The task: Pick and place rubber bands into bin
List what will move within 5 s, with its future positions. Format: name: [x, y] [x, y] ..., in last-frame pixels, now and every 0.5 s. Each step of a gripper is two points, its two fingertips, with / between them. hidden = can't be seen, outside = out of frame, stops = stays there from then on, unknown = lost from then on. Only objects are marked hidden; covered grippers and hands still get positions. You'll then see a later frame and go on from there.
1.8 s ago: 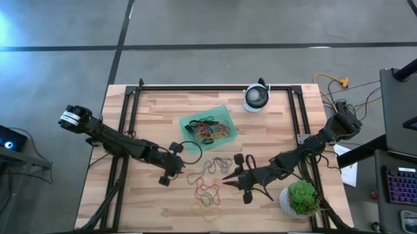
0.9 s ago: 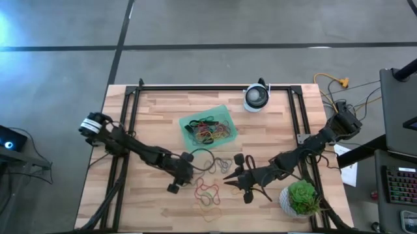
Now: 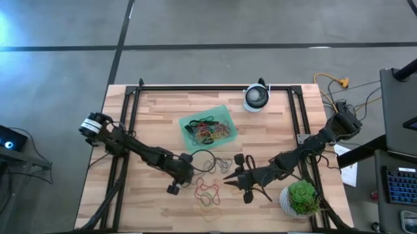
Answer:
light gray rubber band: [199, 173] [197, 171] [195, 167] [194, 164] [191, 150] [191, 139] [194, 134] stops
robot's left gripper: [189, 180]/[189, 180] [184, 173]/[184, 173] [185, 167]/[185, 167] [186, 162]/[186, 162] [188, 150]/[188, 150] [188, 129]/[188, 129] [194, 125]/[194, 125] [197, 126]/[197, 126] [197, 127]/[197, 131] [195, 155]/[195, 159] [184, 178]/[182, 182]
robot's right gripper: [224, 182]/[223, 179] [224, 182]/[224, 179] [224, 182]/[224, 179] [224, 182]/[224, 179] [224, 182]/[224, 179] [224, 182]/[224, 179] [225, 182]/[224, 179] [225, 182]/[224, 179] [228, 181]/[228, 178] [230, 175]/[230, 173] [226, 170]/[226, 168]

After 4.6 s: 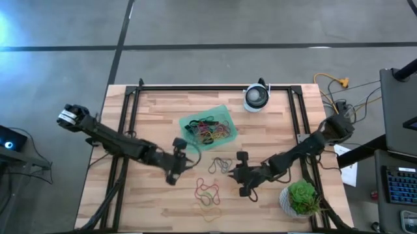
blue-gray rubber band: [225, 165] [225, 165] [225, 165] [225, 166] [224, 167] [222, 169] [215, 167] [209, 148] [205, 131] [209, 133] [209, 134]
robot's left gripper: [194, 161]/[193, 165] [182, 180]/[180, 184] stops
robot's right gripper: [228, 175]/[228, 172] [225, 171]/[225, 168] [223, 169]/[223, 167] [224, 169]/[224, 167] [225, 170]/[225, 170] [220, 179]/[220, 179] [212, 173]/[212, 173] [207, 142]/[207, 142] [216, 118]/[216, 118] [220, 119]/[220, 119] [213, 122]/[214, 120]

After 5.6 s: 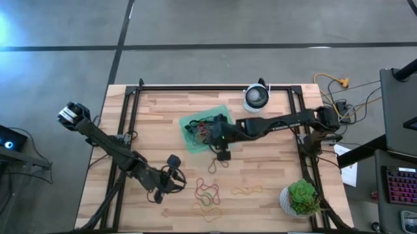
green rubber band: [207, 198] [207, 198] [207, 198] [207, 198] [207, 198] [207, 198] [207, 198] [206, 197] [205, 196] [202, 180] [200, 150]
robot's left gripper: [186, 183]/[184, 187] [194, 195]/[192, 198] [198, 207]/[195, 210] [203, 200]/[200, 204] [204, 201]/[201, 205] [204, 201]/[201, 204] [206, 201]/[203, 205] [204, 203]/[204, 203] [204, 200]/[203, 201] [202, 183]/[202, 183] [202, 148]/[202, 149]
robot's right gripper: [211, 144]/[210, 139] [221, 180]/[220, 176] [226, 192]/[225, 189] [228, 195]/[227, 192] stops

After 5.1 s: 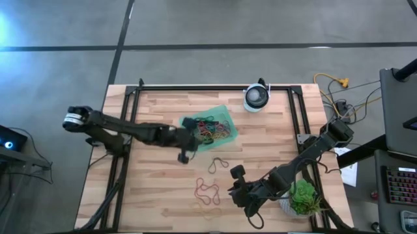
green rubber band: [199, 144] [197, 137] [195, 132] stops
robot's left gripper: [202, 142]/[202, 142] [197, 129]/[197, 129] [196, 127]/[196, 127] [195, 125]/[195, 130] [196, 144]/[195, 150] [187, 172]/[185, 177] [185, 177]/[183, 183] stops
robot's right gripper: [229, 193]/[229, 190] [229, 193]/[229, 190] [229, 193]/[228, 190] [229, 192]/[228, 190] [225, 170]/[225, 168] [226, 167]/[226, 161] [227, 168]/[228, 159] [224, 169]/[225, 161] [224, 167]/[225, 159] [226, 164]/[226, 164] [223, 172]/[223, 172]

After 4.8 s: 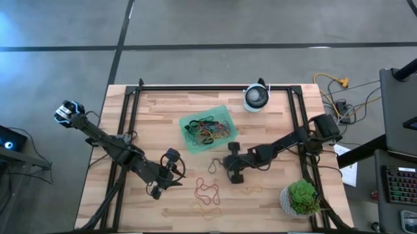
dark gray rubber band: [217, 165] [215, 168] [213, 168] [212, 153] [209, 132] stops
robot's left gripper: [185, 178]/[183, 184] [185, 178]/[183, 184] [185, 178]/[183, 184] [185, 178]/[182, 183] [185, 177]/[182, 183] [185, 177]/[182, 183] [184, 177]/[182, 183] [191, 183]/[188, 189] [202, 189]/[199, 195] [209, 183]/[207, 188] [213, 186]/[211, 192]
robot's right gripper: [225, 167]/[225, 167] [220, 174]/[220, 174] [217, 168]/[217, 168] [210, 150]/[210, 150] [211, 125]/[211, 125] [218, 123]/[218, 123] [218, 129]/[219, 125] [217, 149]/[216, 143] [225, 176]/[224, 171] [232, 190]/[231, 187] [235, 196]/[234, 194]

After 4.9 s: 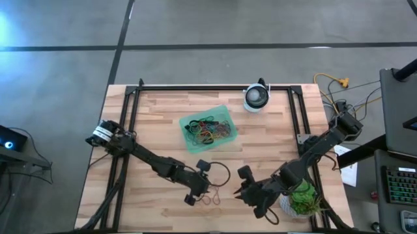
red rubber band: [212, 192] [212, 192] [212, 192] [212, 192] [212, 192] [212, 192] [212, 192] [212, 192] [213, 190] [214, 186] [213, 170]
robot's left gripper: [212, 186]/[209, 191] [215, 185]/[213, 191] [216, 184]/[214, 189] [216, 184]/[214, 190] [217, 186]/[215, 191] [217, 186]/[215, 191] [217, 185]/[214, 191] [214, 186]/[213, 187] [215, 184]/[215, 184] [218, 180]/[218, 180] [214, 165]/[214, 165]

